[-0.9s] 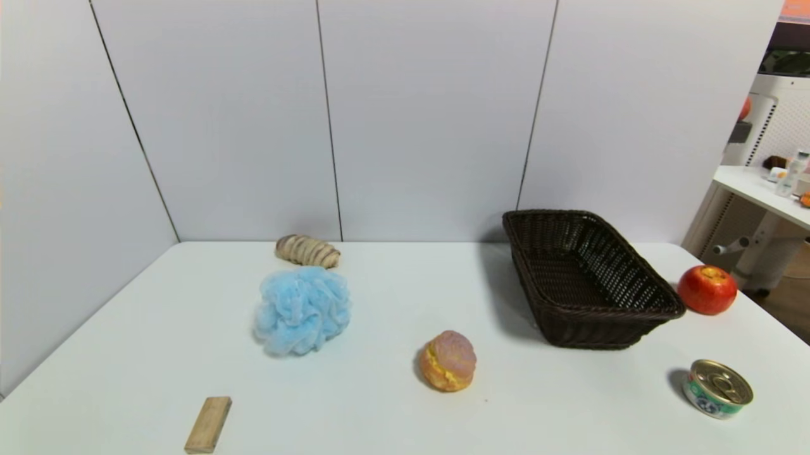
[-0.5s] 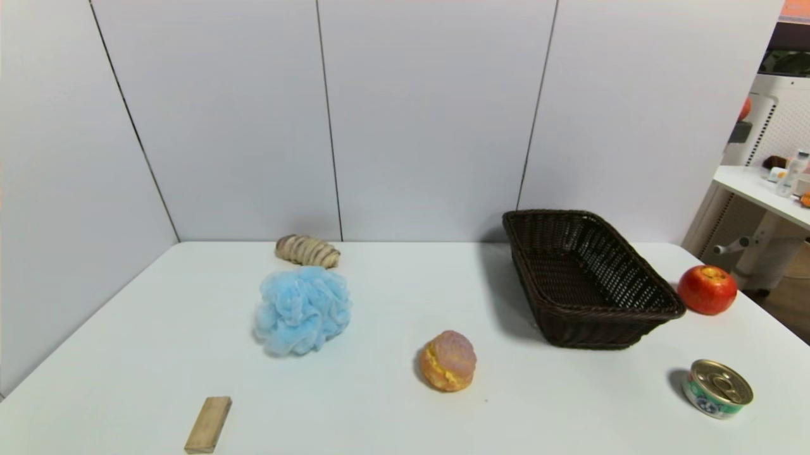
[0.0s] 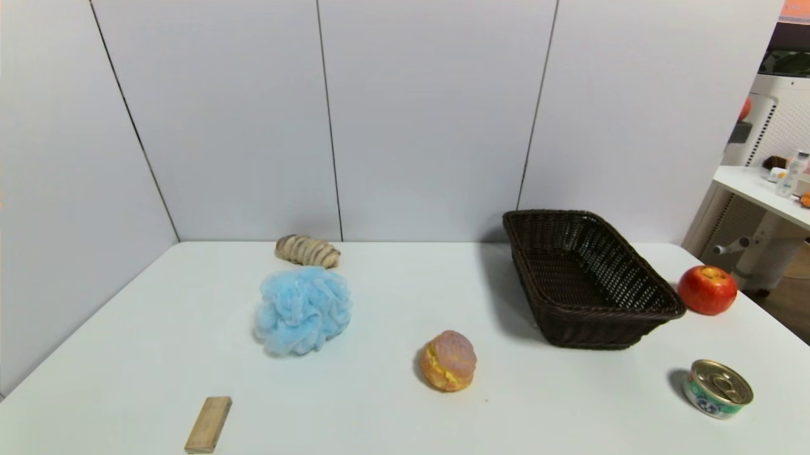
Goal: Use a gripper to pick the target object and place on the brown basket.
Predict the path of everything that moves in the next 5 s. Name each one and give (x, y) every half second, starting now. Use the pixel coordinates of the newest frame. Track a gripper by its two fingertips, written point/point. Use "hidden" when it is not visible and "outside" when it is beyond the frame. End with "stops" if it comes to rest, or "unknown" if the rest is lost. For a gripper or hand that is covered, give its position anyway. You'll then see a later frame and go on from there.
blue bath pouf: (302, 310) (302, 310) (302, 310) (302, 310) (304, 309) (305, 307) (379, 264) (472, 210) (564, 157) (608, 210) (603, 254)
robot's left gripper: outside (2, 252)/(93, 270) (199, 202)/(243, 243) (266, 250)/(296, 287) (287, 282)/(313, 316) (295, 305)/(310, 324) (307, 265)/(314, 274) (405, 163)/(416, 169) (535, 170)/(549, 179) (585, 220)/(609, 237) (568, 222)/(610, 255)

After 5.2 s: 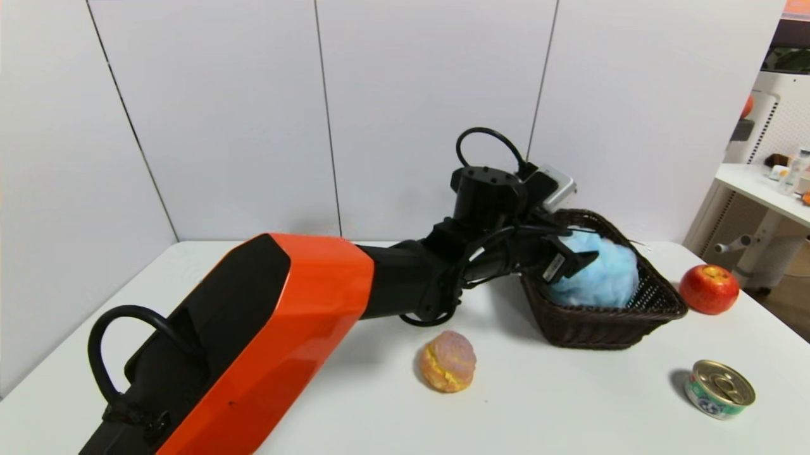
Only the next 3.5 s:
robot's left gripper: (548, 216)/(591, 250) (494, 218)/(542, 254) (280, 312)/(324, 371) (89, 377)/(160, 422) (4, 424)/outside outside stops

